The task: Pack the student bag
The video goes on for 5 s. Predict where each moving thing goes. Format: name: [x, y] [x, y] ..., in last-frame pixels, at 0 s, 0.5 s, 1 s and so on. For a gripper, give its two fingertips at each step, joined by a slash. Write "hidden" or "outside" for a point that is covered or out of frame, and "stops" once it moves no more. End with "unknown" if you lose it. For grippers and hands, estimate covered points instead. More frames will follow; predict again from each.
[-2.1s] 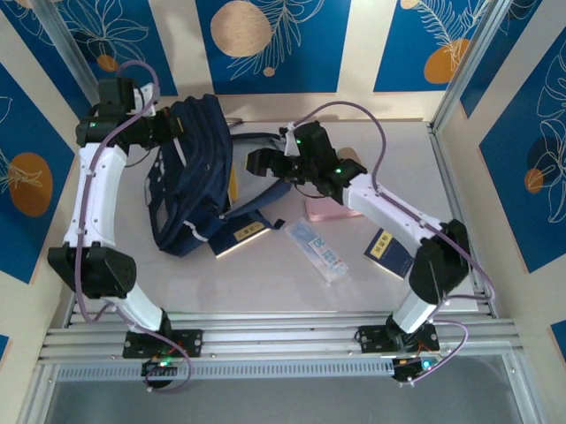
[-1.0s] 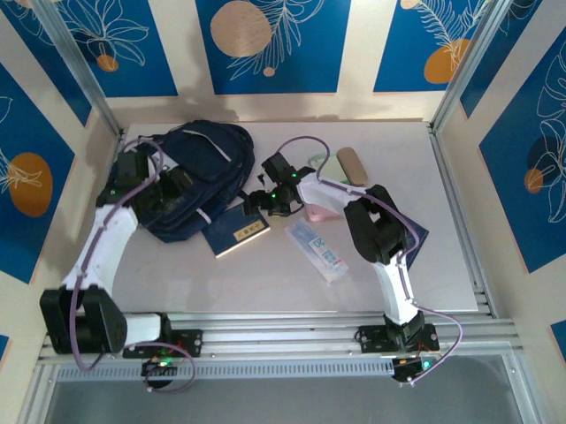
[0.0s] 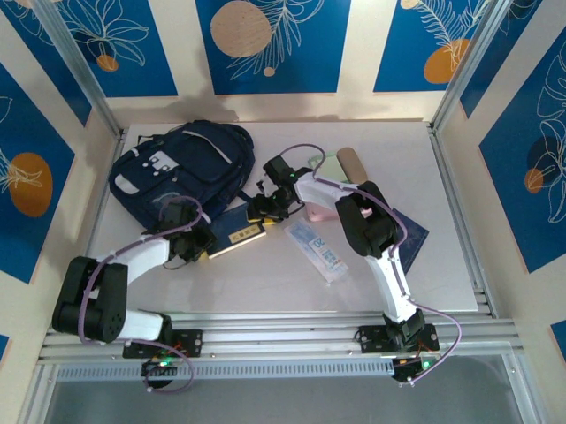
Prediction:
blue book with yellow label: [231, 231] [235, 236] [241, 250] [247, 258] [250, 259] [252, 260] [250, 263] [255, 255] [247, 229] [227, 200] [231, 191]
robot's left gripper: [206, 249]/[214, 241] [207, 249]/[214, 244] [202, 231]/[216, 227] [226, 222]/[239, 232] [248, 232]/[254, 244] [246, 231]/[252, 246] [242, 232]/[246, 255] [249, 252]/[249, 254] [240, 227]/[241, 229] [220, 199]/[221, 198] [225, 194]/[225, 192]
robot's right gripper: [249, 221]/[260, 223] [257, 226]/[258, 227] [265, 239]/[266, 239] [265, 252]/[266, 251] [273, 250]/[274, 249] [274, 249]/[275, 249] [275, 257]/[275, 257] [282, 247]/[283, 245] [306, 214]/[333, 199] [282, 218]/[300, 225] [253, 202]/[258, 223]

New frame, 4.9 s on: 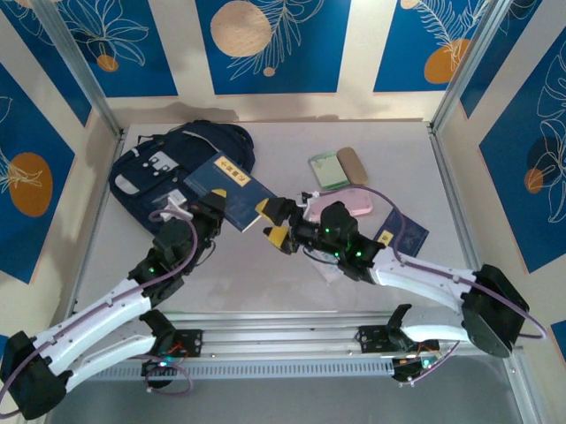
navy backpack: [182, 179] [182, 179] [182, 179] [182, 179] [182, 179] [183, 179] [185, 179] [193, 177] [214, 177] [228, 196] [233, 204]
blue book with yellow label: [231, 192] [236, 191] [250, 194] [278, 198] [307, 203] [323, 206] [323, 207] [327, 205] [327, 197] [290, 214] hidden
pink pencil case: [339, 204] [339, 204] [339, 204] [339, 204] [339, 204] [339, 204] [339, 204] [339, 204] [339, 204] [340, 205] [348, 212]
clear plastic stationery packet: [317, 251] [317, 251] [317, 251] [317, 251] [317, 251] [317, 251] [317, 251] [317, 251] [317, 251] [327, 264] [332, 272]
robot's left gripper: [223, 193]/[223, 192] [227, 193]/[227, 192] [218, 201]/[223, 188] [188, 169]/[202, 154] [210, 145]/[220, 132] [206, 148]/[216, 136] [211, 140]/[214, 136] [220, 135]/[220, 135] [227, 139]/[227, 139] [229, 160]/[229, 160] [229, 165]/[229, 165]
robot's right gripper: [258, 208]/[265, 229] [248, 200]/[249, 206] [268, 199]/[269, 201] [320, 202]/[322, 203] [329, 213]/[331, 214] [330, 212]/[331, 213] [331, 213]/[332, 215] [334, 214]/[335, 215] [342, 201]/[344, 202] [304, 220]/[306, 220] [262, 212]/[264, 213]

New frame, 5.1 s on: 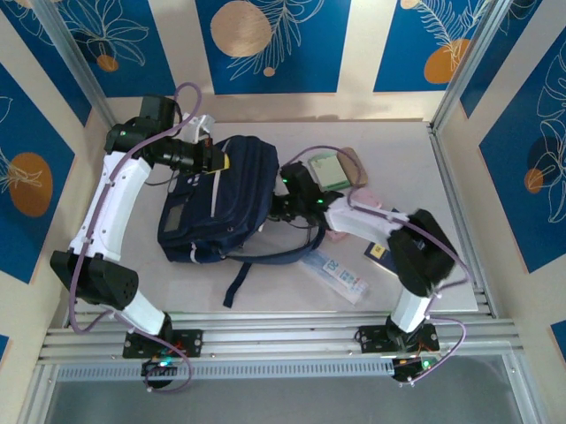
navy backpack: [233, 205] [233, 204] [225, 205] [201, 204] [197, 208] [197, 210] stops
dark blue book with yellow label: [396, 244] [396, 244] [396, 244] [396, 244] [396, 244] [396, 244] [391, 244] [371, 247] [352, 249] stops
pink pencil case: [349, 214] [349, 214] [348, 214] [348, 215] [348, 215] [348, 214] [346, 214] [338, 212] [331, 209] stops
clear plastic stationery packet: [333, 273] [333, 273] [333, 273] [333, 273] [333, 273] [333, 273] [332, 274] [327, 279] [323, 284] stops
robot's left gripper: [229, 165]/[229, 165] [226, 164]/[226, 164] [214, 163]/[214, 163] [192, 162]/[192, 162] [209, 168]/[209, 168] [211, 168]/[211, 168] [217, 174]/[220, 173] [221, 180]/[237, 175] [297, 234]/[313, 237] [322, 250]/[336, 254] [340, 252]/[341, 252]
robot's right gripper: [252, 209]/[253, 210] [217, 203]/[240, 210] [248, 198]/[272, 201] [354, 197]/[381, 214] [378, 215]/[396, 229] [382, 226]/[391, 233] [380, 227]/[380, 227] [359, 222]/[359, 222] [349, 227]/[349, 227] stops

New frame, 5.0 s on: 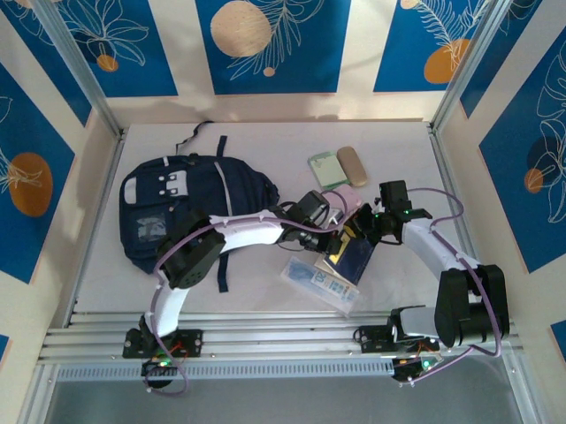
dark blue book with yellow label: [348, 247] [345, 236] [335, 212] [338, 208] [345, 211] [346, 210] [339, 204] [321, 199] [300, 195] [279, 191] [271, 196]
robot's left gripper: [340, 252]/[341, 252] [340, 239]/[341, 239] [334, 214]/[335, 215] [321, 221]/[322, 222] [305, 220]/[316, 224] [276, 234]/[290, 222] [296, 226]/[304, 210] [301, 226]/[309, 210] [311, 210]/[312, 208] [275, 198]/[277, 197] [252, 190]/[254, 190]
robot's right gripper: [345, 226]/[345, 227] [360, 210]/[378, 229] [358, 203]/[368, 224] [343, 201]/[342, 212] [340, 211]/[340, 212] [348, 211]/[349, 213] [339, 203]/[340, 205] [334, 197]/[335, 199] [334, 199]/[334, 201] [338, 192]/[350, 210] [319, 203]/[340, 202]

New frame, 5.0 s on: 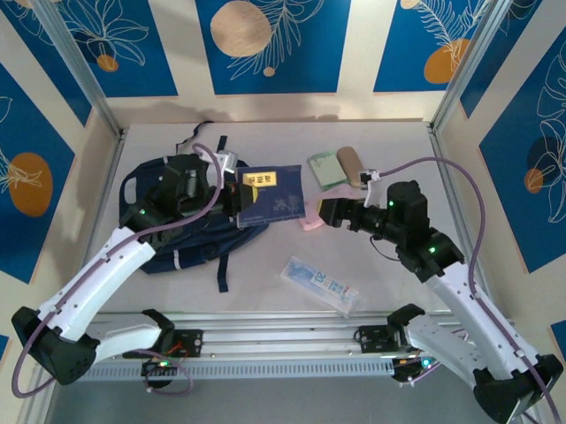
navy backpack: [194, 212] [194, 212] [194, 212] [194, 212] [194, 212] [194, 212] [195, 212] [196, 213] [196, 214] [198, 214] [206, 215]
dark blue book with yellow label: [271, 196] [288, 202] [292, 203] [293, 205] [314, 211] [329, 219] [329, 222] [326, 225] [325, 227] [324, 225] [311, 219]
robot's left gripper: [254, 192]/[256, 192] [267, 196]/[268, 197] [270, 196]/[271, 197] [272, 200]/[273, 201] [246, 182]/[257, 180] [215, 177]/[230, 171] [221, 184]/[233, 178] [225, 191]/[234, 186] [229, 193]/[238, 190] [234, 195]/[234, 195] [219, 181]/[219, 181]
robot's right gripper: [320, 202]/[340, 202] [327, 205]/[334, 206] [315, 219]/[314, 216] [320, 209]/[320, 208] [335, 211]/[336, 211] [348, 223]/[350, 224] [347, 225]/[348, 226] [344, 223]/[346, 224] [343, 227]/[344, 228] [342, 227]/[344, 228] [336, 217]/[337, 218]

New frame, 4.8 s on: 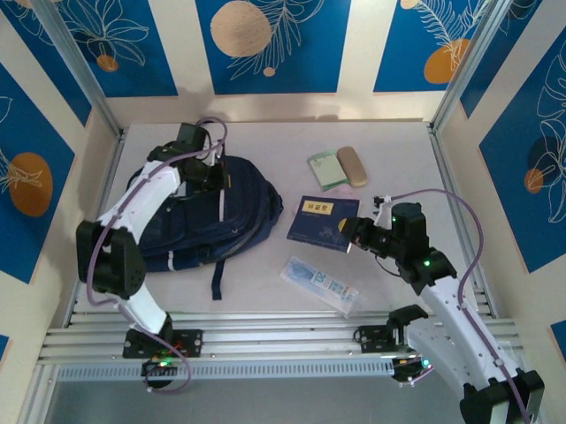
navy backpack: [200, 214] [213, 216] [218, 217] [223, 218] [228, 219] [228, 222] [211, 223] [201, 221] [195, 220] stops
dark blue book with yellow label: [323, 223] [298, 214] hidden hidden hidden hidden hidden hidden hidden hidden hidden
clear plastic stationery packet: [321, 285] [321, 285] [321, 285] [320, 285] [320, 285] [320, 285] [320, 285] [320, 285] [319, 285] [317, 275] [314, 261]
robot's left gripper: [228, 185]/[228, 185] [218, 185]/[218, 185] [222, 187]/[222, 187] [224, 185]/[224, 185] [221, 177]/[221, 177] [213, 182]/[213, 182] [195, 182]/[195, 182] [187, 179]/[196, 172] [231, 218]/[247, 216] [247, 256]/[262, 257] [256, 261]/[272, 261]
robot's right gripper: [341, 224]/[343, 225] [317, 214]/[318, 215] [281, 214]/[283, 214] [218, 221]/[219, 222] [199, 225]/[221, 229] [218, 219]/[239, 222] [270, 210]/[293, 213] [319, 249]/[347, 258] [327, 285]/[351, 300] [321, 274]/[346, 290] [333, 238]/[353, 253]

